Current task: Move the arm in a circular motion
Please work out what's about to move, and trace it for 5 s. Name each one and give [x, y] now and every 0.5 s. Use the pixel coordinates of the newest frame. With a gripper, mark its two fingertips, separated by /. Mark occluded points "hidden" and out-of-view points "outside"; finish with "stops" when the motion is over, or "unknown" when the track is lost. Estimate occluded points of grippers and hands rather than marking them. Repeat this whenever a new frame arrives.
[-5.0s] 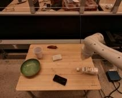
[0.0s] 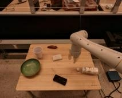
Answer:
robot's right gripper: [75, 63]/[68, 58] [71, 65]/[65, 60] [66, 66]/[59, 62] [65, 67]/[58, 63] [63, 65]/[56, 62] [58, 60]/[56, 59] [52, 51]/[52, 51] [55, 47]/[54, 47] [66, 47]/[66, 47] [79, 50]/[77, 49] [83, 53]/[77, 49]

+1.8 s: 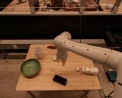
robot's right gripper: [64, 65]/[57, 62] [62, 63]/[58, 61] [54, 55]/[53, 55] [52, 48]/[52, 48] [62, 47]/[61, 47] [73, 48]/[73, 48] [83, 52]/[77, 48] [83, 58]/[78, 53] [83, 60]/[77, 56] [81, 64]/[74, 60] [76, 67]/[69, 63]

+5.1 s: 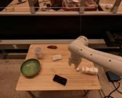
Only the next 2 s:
robot's right gripper: [76, 68]/[69, 64] [74, 68]/[66, 65] [66, 67]/[59, 65] [63, 63]/[56, 62] [62, 62]/[55, 61]

